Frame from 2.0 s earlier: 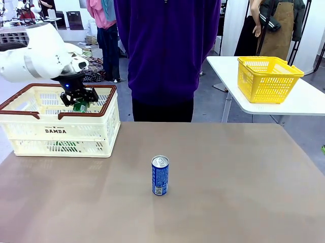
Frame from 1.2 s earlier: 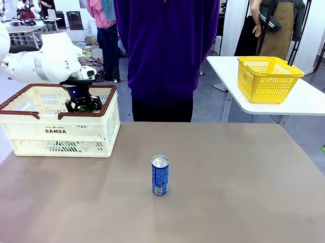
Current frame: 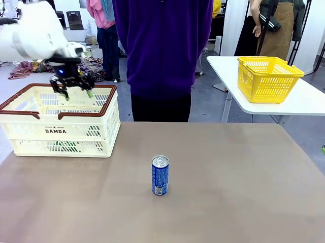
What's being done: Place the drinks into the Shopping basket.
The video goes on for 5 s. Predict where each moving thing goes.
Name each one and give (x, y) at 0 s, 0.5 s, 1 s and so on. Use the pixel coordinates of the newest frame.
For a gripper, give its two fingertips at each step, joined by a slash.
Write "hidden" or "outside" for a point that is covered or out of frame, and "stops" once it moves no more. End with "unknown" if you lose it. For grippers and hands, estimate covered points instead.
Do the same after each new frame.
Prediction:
robot's left gripper: (92, 100)/(71, 101) (60, 94)/(38, 100) (21, 97)/(18, 122) (12, 100)/(15, 125) (12, 97)/(14, 123) (13, 98)/(14, 124) (24, 95)/(21, 121) (135, 104)/(109, 120) (152, 126)/(125, 132) (152, 123)/(124, 130) (171, 131)/(143, 138)

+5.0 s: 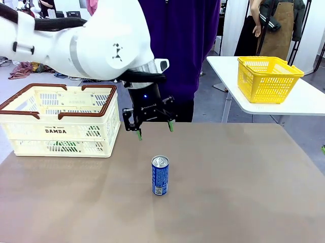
blue drink can: (160, 176) (160, 176) (160, 176) (160, 176) (160, 176) (161, 176) (162, 169) (145, 113) (147, 119) (87, 91) (27, 63)
robot's left gripper: (171, 131)/(143, 138) (174, 147)/(146, 152) (175, 162)/(149, 165) (179, 170)/(152, 172) (177, 170)/(151, 172) (171, 174)/(154, 175) (172, 169)/(155, 169) (157, 110)/(135, 112) (159, 117)/(138, 118) (143, 104)/(123, 106) (28, 43)/(9, 48)

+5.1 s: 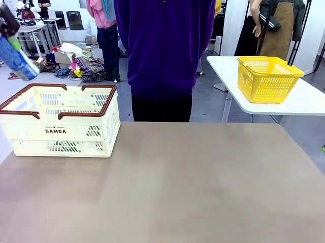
blue drink can: (15, 57) (16, 71) (17, 73) (17, 81) (23, 96) (29, 105) (34, 109) (37, 111) (40, 117) (41, 119) (45, 132)
robot's left gripper: (21, 49)/(3, 54) (23, 66)/(5, 71) (24, 69)/(7, 74) (25, 80)/(9, 81) (30, 97)/(17, 98) (37, 103)/(24, 105) (42, 109)/(29, 110) (45, 112)/(31, 112) (48, 118)/(34, 118) (50, 121)/(36, 121) (52, 112)/(30, 112)

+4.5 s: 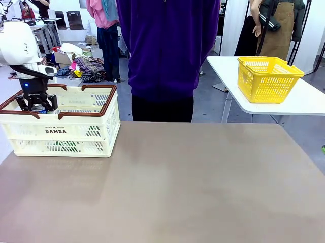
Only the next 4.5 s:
blue drink can: (41, 119) (45, 132) (47, 139) stops
robot's left gripper: (50, 121)/(36, 121) (52, 112)/(30, 112) (36, 74)/(11, 77) outside outside outside outside outside outside outside

